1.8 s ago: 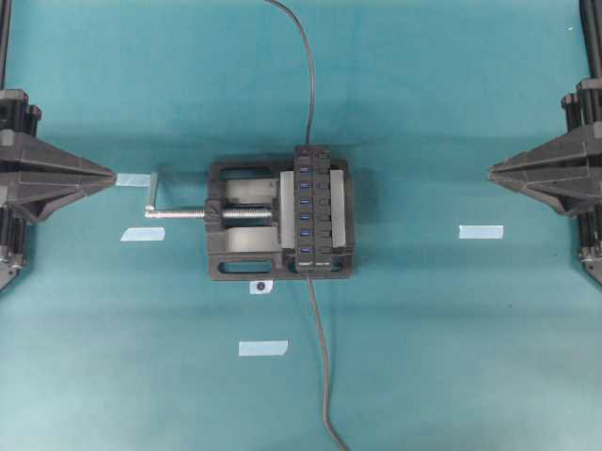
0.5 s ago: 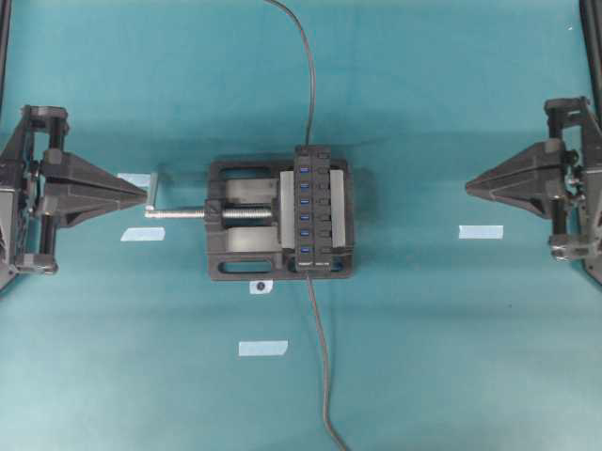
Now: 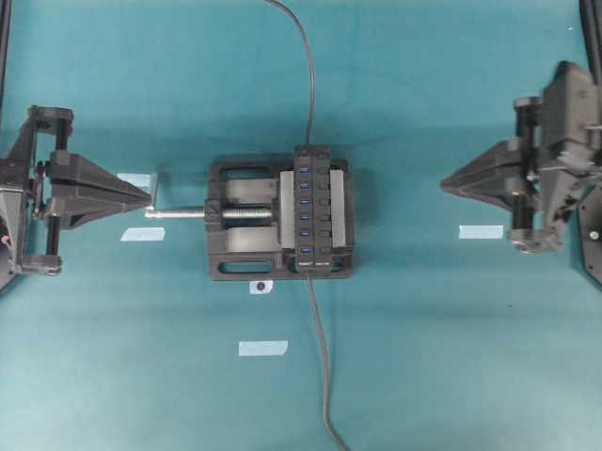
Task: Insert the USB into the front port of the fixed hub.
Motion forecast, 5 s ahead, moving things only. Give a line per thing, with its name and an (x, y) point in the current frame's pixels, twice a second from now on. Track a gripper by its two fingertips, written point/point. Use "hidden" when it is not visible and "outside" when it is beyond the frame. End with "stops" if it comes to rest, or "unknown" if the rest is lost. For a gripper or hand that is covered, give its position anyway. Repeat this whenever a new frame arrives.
robot's right gripper: (443, 184)/(443, 184) (414, 165)/(414, 165) (388, 152)/(388, 152) (352, 147)/(352, 146) (333, 144)/(333, 143) (326, 144)/(326, 143) (320, 153)/(323, 130) (306, 164)/(311, 118) (298, 165)/(304, 120) (299, 160)/(303, 127) (298, 151)/(299, 143)

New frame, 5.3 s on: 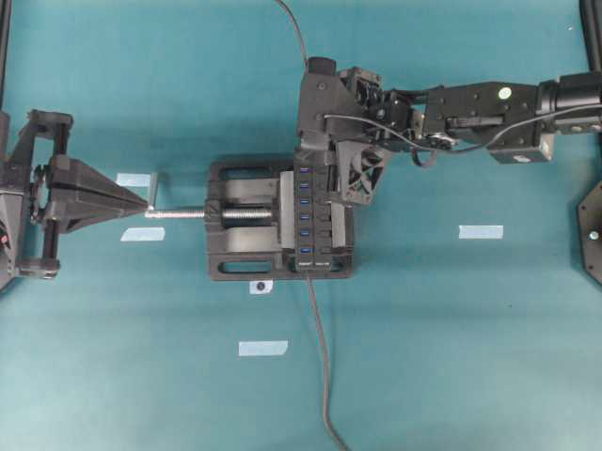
black USB plug with cable: (306, 151) (306, 151) (305, 151) (304, 159) (305, 175) (305, 195) (305, 210) (305, 222) hidden hidden hidden
robot's right gripper: (298, 151)/(298, 145) (297, 152)/(298, 146) (301, 158)/(301, 152) (298, 160)/(298, 154) (300, 175)/(300, 169) (298, 198)/(299, 192) (299, 207)/(299, 202) (297, 225)/(298, 219) (298, 236)/(298, 230) (299, 241)/(299, 236) (300, 244)/(300, 238)

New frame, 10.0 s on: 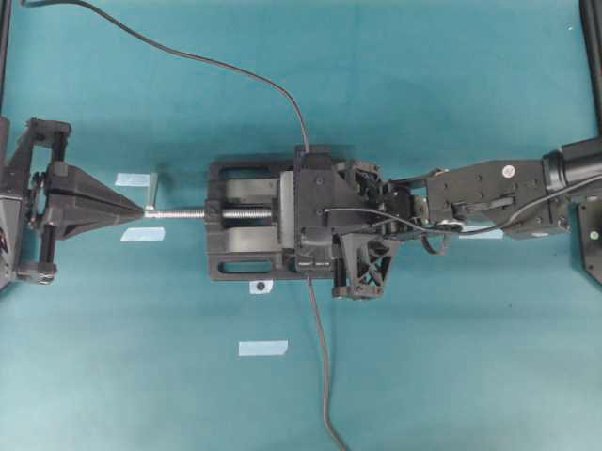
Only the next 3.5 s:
robot's right gripper: (310, 247)/(310, 242) (307, 247)/(307, 241) (302, 265)/(302, 219) (302, 261)/(301, 216) (311, 260)/(310, 213) (326, 258)/(325, 210) (327, 267)/(325, 218) (328, 269)/(325, 221)

